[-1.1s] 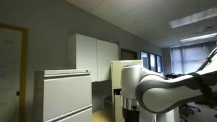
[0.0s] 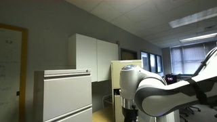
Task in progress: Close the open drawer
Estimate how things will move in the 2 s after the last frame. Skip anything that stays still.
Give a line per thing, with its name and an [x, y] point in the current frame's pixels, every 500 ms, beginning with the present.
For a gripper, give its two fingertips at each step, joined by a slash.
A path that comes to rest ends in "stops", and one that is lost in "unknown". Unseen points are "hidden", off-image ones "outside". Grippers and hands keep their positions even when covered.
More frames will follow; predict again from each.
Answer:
gripper: outside [124, 120]/outside [121, 118]/[121, 121] [121, 105]/[121, 105] [124, 109]/[124, 109]

